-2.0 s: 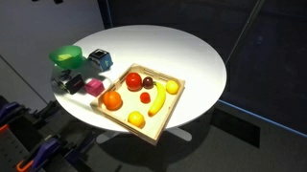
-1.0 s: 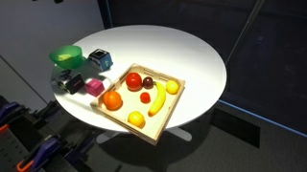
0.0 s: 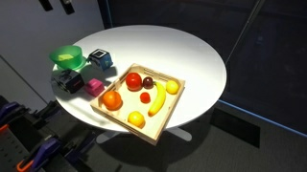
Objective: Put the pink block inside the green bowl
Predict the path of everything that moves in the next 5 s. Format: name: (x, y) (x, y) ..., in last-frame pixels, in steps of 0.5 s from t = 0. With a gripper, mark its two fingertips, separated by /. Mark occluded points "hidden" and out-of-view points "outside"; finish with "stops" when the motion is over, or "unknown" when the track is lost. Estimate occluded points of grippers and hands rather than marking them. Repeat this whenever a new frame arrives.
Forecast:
gripper: (70, 15)/(51, 12) (75, 37)/(56, 32) (75, 53)/(57, 46) (77, 53)/(58, 45) (77, 53)/(58, 45) (82, 68)/(64, 60) (90, 81)/(74, 73) (93, 85)/(78, 78) (97, 83)/(83, 76) (99, 86)/(85, 78) (100, 87)/(87, 80)

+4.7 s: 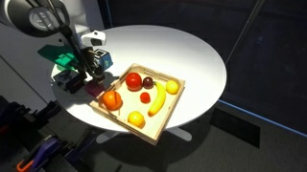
pink block: (94, 87) (94, 87) (94, 88) (94, 88) (92, 84) (90, 76) (86, 62) (80, 53) (74, 47) (68, 45) (65, 47)
gripper: (100, 87)/(86, 79) (101, 88)/(87, 80) (100, 90)/(88, 83) (98, 91)/(90, 86) (95, 88)/(87, 83) (93, 76)/(85, 72) (89, 63)/(81, 60) (84, 54)/(75, 51) (78, 48)/(68, 47) (73, 46)/(62, 45) (70, 47)/(59, 46)

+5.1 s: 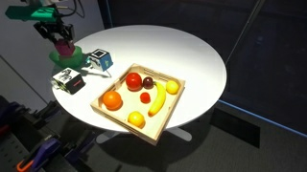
gripper: (70, 48)/(59, 47) (70, 51)/(58, 51) (72, 52)/(61, 52) (73, 51)/(62, 51) (74, 48)/(63, 47) (73, 43)/(62, 43) (73, 42)/(61, 41) (74, 48)/(62, 46) stops

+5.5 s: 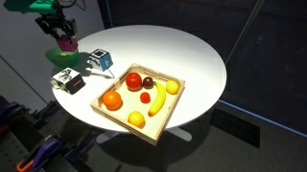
pink block: (67, 43) (64, 40) (62, 41) (63, 45) (64, 48) (65, 49) (68, 49) (69, 50) (71, 50) (73, 52) (73, 52)
green bowl: (63, 56) (63, 56) (63, 56) (63, 56) (63, 56) (63, 56) (63, 56) (64, 57) (66, 57) (68, 58) (69, 58)
gripper: (73, 44)/(61, 43) (69, 39)/(58, 40) (67, 41)/(57, 41) (68, 45)/(58, 46) (69, 47)/(58, 48) (71, 48)/(60, 49) (73, 49)/(63, 49) (74, 49)/(64, 50) (77, 50)/(67, 51) (78, 52)/(68, 52) (80, 54)/(69, 54)

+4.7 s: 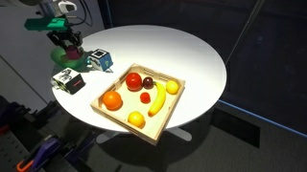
gripper: (79, 52)/(69, 53) (79, 54)/(69, 54) (78, 53)/(67, 53) (75, 52)/(65, 52) (77, 50)/(60, 50) (74, 47)/(56, 47) (70, 44)/(52, 44) (66, 41)/(49, 40) (61, 37)/(45, 35) (55, 28)/(40, 26) (50, 17)/(33, 14)

